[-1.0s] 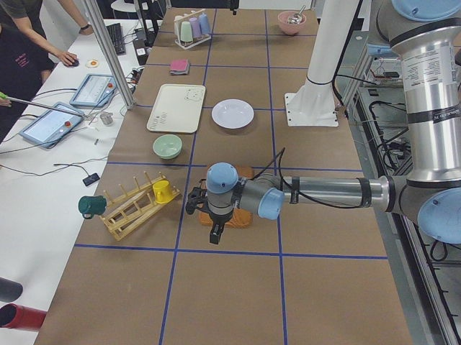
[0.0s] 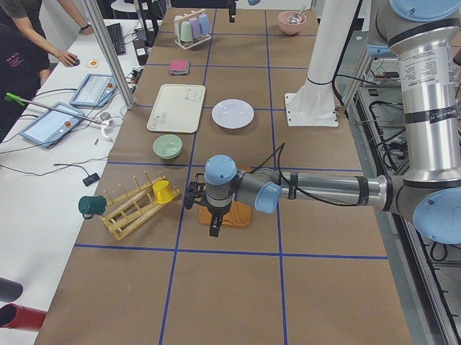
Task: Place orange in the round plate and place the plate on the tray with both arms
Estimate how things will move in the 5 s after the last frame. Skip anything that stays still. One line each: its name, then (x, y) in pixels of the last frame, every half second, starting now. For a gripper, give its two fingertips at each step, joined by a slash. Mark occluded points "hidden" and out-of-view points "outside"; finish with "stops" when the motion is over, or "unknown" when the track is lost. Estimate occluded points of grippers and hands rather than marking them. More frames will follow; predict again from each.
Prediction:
orange: hidden hidden hidden (217, 180) (217, 180) (217, 180) (214, 158) (217, 134) (227, 119) (231, 116) (234, 117)
left gripper: (214, 236)/(216, 228) (214, 219)/(216, 211) (214, 202)/(216, 194) (215, 192)/(216, 184) (216, 190)/(216, 182) (217, 188)/(217, 180) (215, 165)/(214, 158) (220, 140)/(218, 134) (231, 124)/(229, 118) (233, 121)/(231, 115) (234, 121)/(233, 114)
right gripper: (232, 22)/(232, 19) (236, 40)/(236, 37) (240, 59)/(240, 54) (242, 70)/(243, 65) (244, 73)/(244, 69) (245, 76)/(245, 72) (240, 83)/(242, 79) (233, 89)/(235, 85) (227, 93)/(229, 90) (230, 97)/(232, 94) (235, 100)/(237, 97)

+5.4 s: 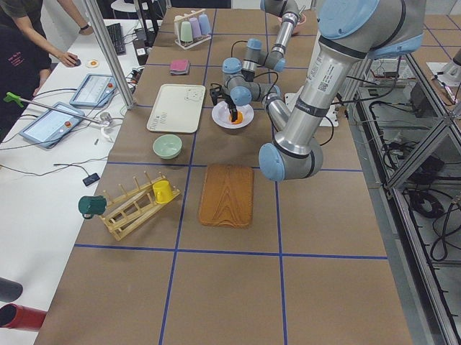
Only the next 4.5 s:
orange: (236, 117) (235, 119) (231, 120) (222, 119) (200, 112) (179, 105) (172, 104) stops
round white plate: (233, 114) (231, 116) (229, 117) (223, 115) (204, 108) (185, 101) (179, 99) stops
left gripper: (234, 121)/(233, 114) (229, 123)/(228, 116) (223, 125)/(223, 118) (217, 128)/(217, 121) (208, 139)/(209, 131) (199, 149)/(200, 142) (193, 157)/(195, 150) (190, 165)/(192, 159) (186, 176)/(189, 170) (185, 211)/(189, 205)
right gripper: (238, 103)/(241, 100) (237, 103)/(239, 100) (235, 103)/(237, 100) (229, 100)/(231, 97) (214, 94)/(214, 90) (199, 88)/(198, 84) (196, 75)/(195, 71) (201, 59)/(201, 55) (206, 42)/(207, 39) (208, 26)/(209, 22)

